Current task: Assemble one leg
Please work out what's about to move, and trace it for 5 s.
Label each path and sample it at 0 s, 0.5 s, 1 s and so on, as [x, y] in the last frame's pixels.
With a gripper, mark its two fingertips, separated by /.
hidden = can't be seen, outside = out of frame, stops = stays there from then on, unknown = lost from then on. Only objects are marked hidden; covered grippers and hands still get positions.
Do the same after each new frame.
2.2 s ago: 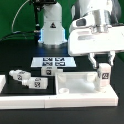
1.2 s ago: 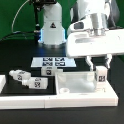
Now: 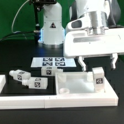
gripper: [88, 71]/[109, 70] [89, 75]/[110, 73] [90, 78]/[108, 76] [93, 77]/[103, 77] [92, 76]/[99, 78] [94, 74]/[97, 77] [96, 74]/[99, 77] [95, 73]/[111, 78] [92, 74]/[112, 76] [96, 75]/[106, 76] [95, 76]/[103, 78]

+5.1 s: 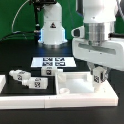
white table leg with marker tags: [99, 79] [101, 80] [101, 80] [101, 80] [100, 80] [101, 80] [102, 80] [100, 80] stops
gripper: [95, 76]/[103, 78] [99, 75]/[102, 78] [95, 74]/[111, 79] [93, 75]/[114, 77] [93, 76]/[106, 77] [95, 76]/[104, 77] [99, 75]/[101, 78] [95, 74]/[105, 79] [91, 75]/[110, 79] [94, 76]/[107, 78] [97, 76]/[104, 79]

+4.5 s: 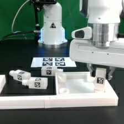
gripper: [94, 76]/[107, 78] [97, 76]/[104, 79] [102, 77]/[102, 80] [98, 75]/[106, 82] [94, 76]/[111, 81] [91, 78]/[109, 81] [95, 78]/[103, 81] [97, 77]/[98, 81] [93, 76]/[99, 83] [91, 78]/[108, 83] [95, 78]/[113, 79]

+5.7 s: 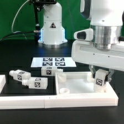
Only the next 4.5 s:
gripper: [97, 78]/[106, 80] [99, 78]/[103, 81] [101, 78]/[103, 83] [94, 78]/[108, 84] [93, 78]/[114, 81] [96, 78]/[109, 79] [95, 77]/[103, 80] [97, 76]/[98, 80] [97, 76]/[98, 80] [98, 67]/[103, 74]

